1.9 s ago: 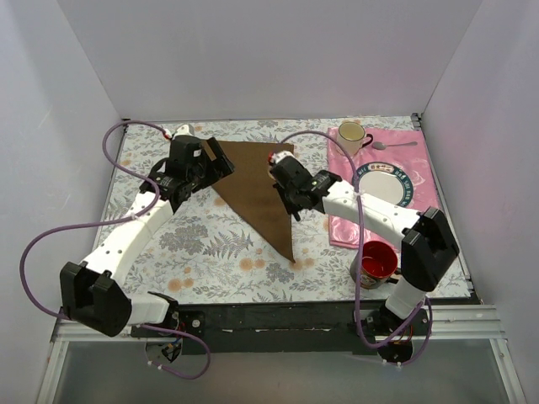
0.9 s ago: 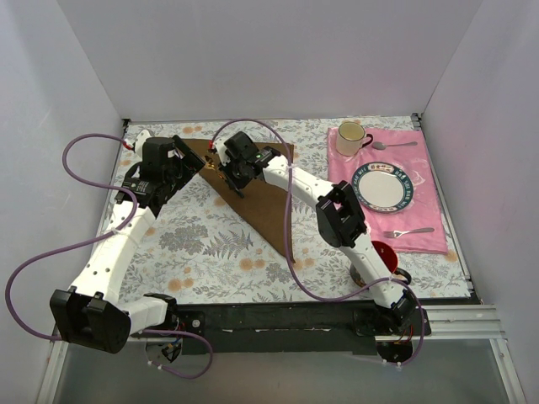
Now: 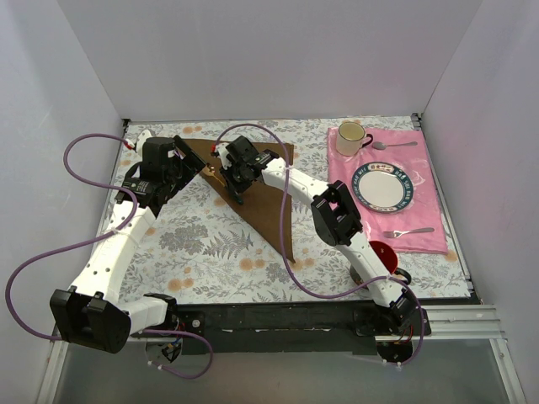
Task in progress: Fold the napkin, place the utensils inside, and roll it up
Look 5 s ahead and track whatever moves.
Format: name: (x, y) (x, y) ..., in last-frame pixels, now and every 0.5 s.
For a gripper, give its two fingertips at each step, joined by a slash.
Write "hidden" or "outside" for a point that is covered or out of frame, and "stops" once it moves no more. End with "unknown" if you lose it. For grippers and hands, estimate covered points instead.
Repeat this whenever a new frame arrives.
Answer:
robot's left gripper: (182, 179)/(202, 160) (182, 180)/(202, 160) (182, 179)/(202, 160) (183, 180)/(203, 160) (183, 180)/(203, 160) (183, 180)/(203, 160) (182, 179)/(203, 158) (183, 172)/(198, 150) (168, 160)/(175, 147) (171, 146)/(176, 137) (172, 144)/(175, 137)
robot's right gripper: (231, 193)/(231, 193) (230, 194)/(231, 194) (229, 194)/(230, 193) (228, 193)/(229, 192) (229, 192)/(230, 191) (231, 193)/(232, 193) (229, 195)/(234, 192) (228, 187)/(238, 182) (284, 166)/(296, 161) (292, 185)/(304, 178) (292, 185)/(305, 177)

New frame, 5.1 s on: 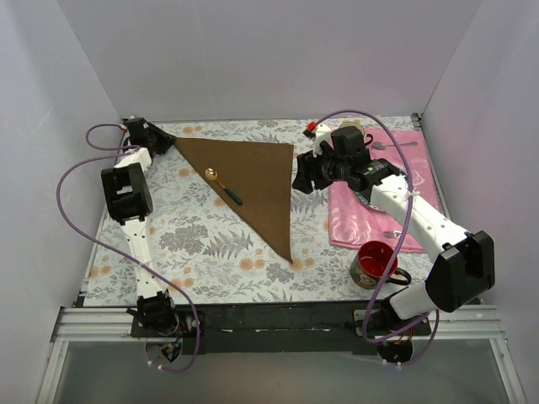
robot's left gripper: (173, 142)/(175, 137) (180, 142)/(180, 140) (202, 144)/(203, 143) (223, 166)/(224, 164) (234, 181)/(235, 180) (233, 190)/(236, 187) (231, 197)/(244, 182) (229, 200)/(238, 190) (239, 166)/(240, 164) (242, 156)/(243, 155) (245, 158)/(245, 156)
robot's right gripper: (293, 184)/(306, 177) (295, 183)/(309, 176) (298, 191)/(314, 184) (300, 202)/(315, 196) (299, 203)/(314, 198) (298, 204)/(313, 199) (290, 214)/(304, 210) (271, 210)/(283, 207) (255, 203)/(260, 202) (245, 192)/(247, 192) (250, 196)/(252, 196)

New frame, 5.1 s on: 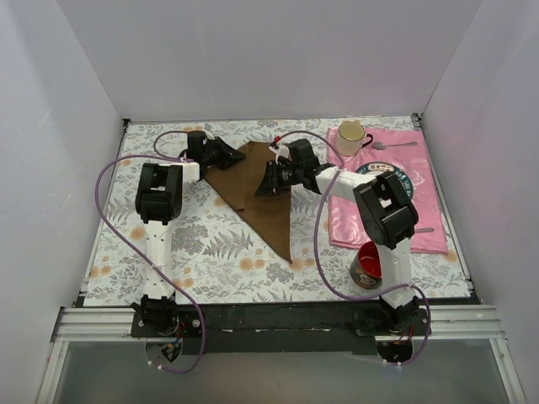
robot's left gripper: (245, 156)/(246, 155) (247, 149)/(248, 148) (247, 147)/(250, 144) (271, 170)/(278, 168) (279, 247)/(282, 248) (283, 253)/(286, 253) (277, 254)/(285, 256) (283, 258)/(293, 263) (291, 254)/(300, 260) (287, 256)/(296, 263) (288, 256)/(295, 261)
robot's right gripper: (255, 194)/(257, 194) (264, 194)/(266, 194) (270, 196)/(275, 196) (302, 197)/(313, 195) (324, 207)/(336, 205) (322, 208)/(334, 207) (321, 211)/(333, 210) (323, 211)/(337, 209) stops

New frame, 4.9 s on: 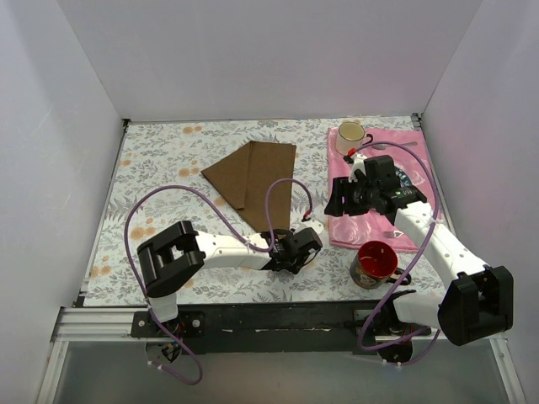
brown cloth napkin: (259, 186) (259, 186) (258, 185) (256, 180) (254, 177) stops
robot's left gripper: (288, 256)/(296, 262) (284, 257)/(287, 259) (277, 229)/(280, 230) (250, 180)/(254, 180) (224, 165)/(227, 164) (217, 169)/(220, 167) (213, 169)/(215, 167) (209, 172)/(212, 171) (203, 172)/(211, 167) (210, 163)/(218, 157) (217, 173)/(221, 170)
robot's right gripper: (325, 211)/(339, 209) (324, 211)/(338, 209) (324, 211)/(337, 209) (321, 211)/(334, 210) (316, 207)/(328, 205) (313, 205)/(325, 204) (301, 197)/(313, 195) (278, 191)/(290, 189) (258, 187)/(269, 185) (247, 186)/(258, 184) (245, 187)/(254, 186)

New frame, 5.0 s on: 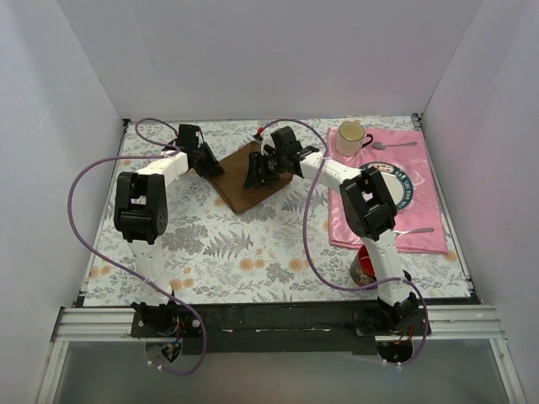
robot's left gripper: (219, 172)/(223, 170) (206, 174)/(209, 171) (217, 161)/(222, 157) (212, 175)/(217, 172) (212, 170)/(217, 167) (248, 185)/(253, 183) (239, 203)/(244, 200) (226, 186)/(239, 177) (187, 187)/(197, 165) (183, 192)/(189, 171) (185, 198)/(190, 177)
robot's right gripper: (244, 187)/(254, 186) (257, 183)/(265, 182) (260, 182)/(268, 180) (267, 186)/(273, 185) (269, 180)/(277, 178) (276, 186)/(281, 185) (274, 181)/(280, 180) (276, 183)/(286, 181) (243, 182)/(260, 169) (222, 189)/(236, 173) (220, 199)/(232, 185)

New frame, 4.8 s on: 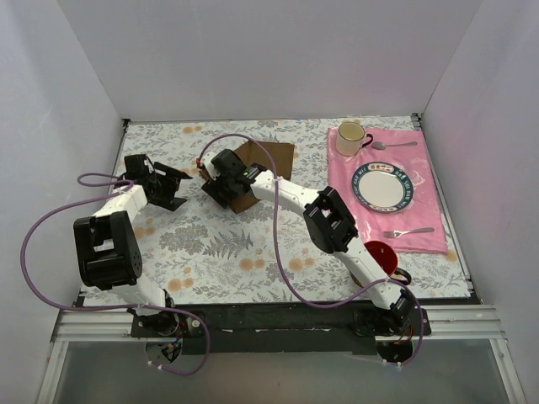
robot's left gripper: (185, 199)/(191, 178) (185, 199)/(191, 177) (202, 202)/(209, 182) (210, 195)/(217, 177) (212, 190)/(216, 180) (213, 190)/(214, 187) (213, 190)/(214, 188) (214, 191)/(215, 189) (211, 194)/(216, 183) (204, 202)/(213, 184) (218, 198)/(225, 180)
robot's right gripper: (221, 200)/(234, 185) (222, 199)/(231, 189) (225, 197)/(229, 193) (224, 197)/(229, 193) (220, 203)/(230, 193) (222, 207)/(234, 194) (222, 206)/(230, 195) (222, 202)/(231, 193) (227, 198)/(229, 195) stops

